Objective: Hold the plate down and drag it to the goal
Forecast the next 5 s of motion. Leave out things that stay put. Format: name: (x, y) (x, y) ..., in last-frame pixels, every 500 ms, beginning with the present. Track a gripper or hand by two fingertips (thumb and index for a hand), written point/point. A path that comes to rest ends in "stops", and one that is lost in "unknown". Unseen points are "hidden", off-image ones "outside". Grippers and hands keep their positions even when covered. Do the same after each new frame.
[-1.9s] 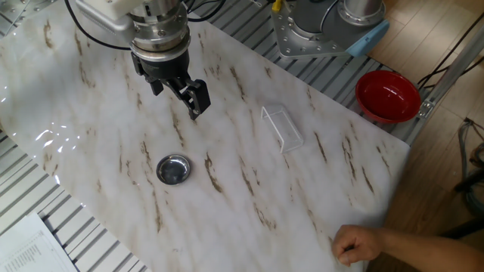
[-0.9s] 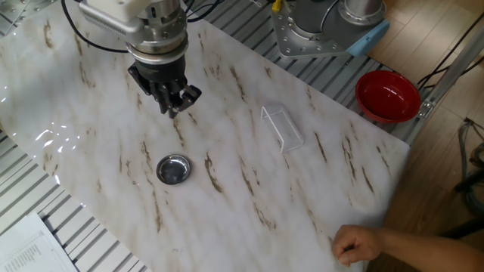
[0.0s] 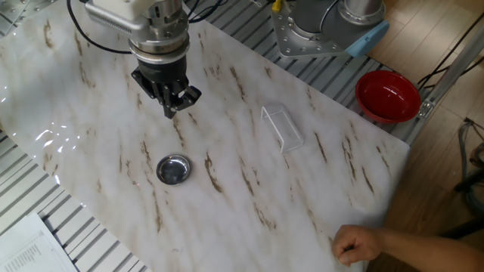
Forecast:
white mesh basket: (282, 128) (282, 128) (282, 128) (282, 128) (282, 128) (282, 128) (282, 128) (282, 128) (283, 130) (285, 147) (281, 177)
human hand: (340, 260)/(349, 264) (340, 260)/(349, 264) (340, 260)/(349, 264) (340, 260)/(348, 265) (340, 261)/(348, 265) (339, 262)/(347, 266) (315, 178)/(314, 164) (299, 154)/(286, 121) (289, 154)/(271, 109) (290, 173)/(276, 124) (280, 206)/(275, 155)
gripper: (172, 114)/(171, 114) (172, 116)/(171, 116) (172, 118)/(172, 118) (175, 117)/(174, 117) (169, 126)/(168, 125) (157, 155)/(156, 155) (154, 154)/(154, 154) (146, 164)/(145, 164) (143, 180)/(143, 179) (150, 185)/(150, 185) (151, 178)/(151, 178)

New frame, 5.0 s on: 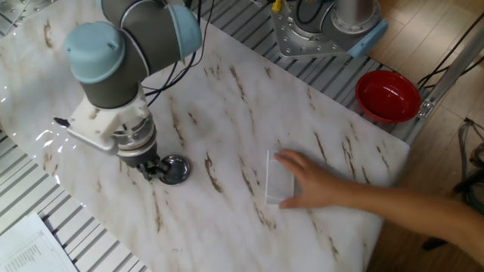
small round metal plate: (173, 169) (179, 173) (183, 176) (189, 179) (195, 182) (202, 187) (212, 193) (220, 198) (230, 201) (239, 202) (240, 202)
white mesh basket: (281, 177) (278, 179) (272, 182) (262, 188) (251, 193) (244, 195) stops
human hand: (280, 206)/(275, 155) (279, 210)/(275, 158) (273, 215)/(270, 162) (263, 221)/(262, 168) (252, 227)/(251, 174) (244, 229)/(244, 176) stops
gripper: (151, 178)/(151, 178) (159, 172)/(159, 172) (171, 171)/(171, 171) (177, 171)/(176, 171) (179, 173)/(179, 172) (185, 179)/(185, 179) (194, 186)/(193, 186) (207, 190)/(207, 190) (221, 193)/(221, 193) (216, 182)/(215, 182) (196, 163)/(195, 163)

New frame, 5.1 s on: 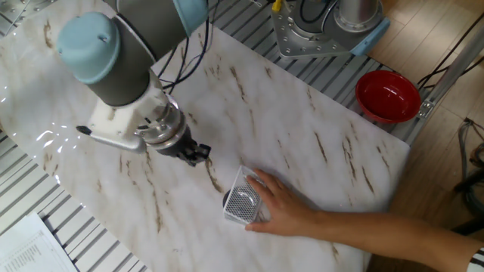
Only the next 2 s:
human hand: (246, 228)/(247, 178) (259, 193)/(253, 172) (272, 243)/(268, 224) outside outside
gripper: (195, 163)/(194, 163) (170, 148)/(169, 148) (139, 144)/(138, 144) (131, 155)/(130, 154) (133, 159)/(133, 159)

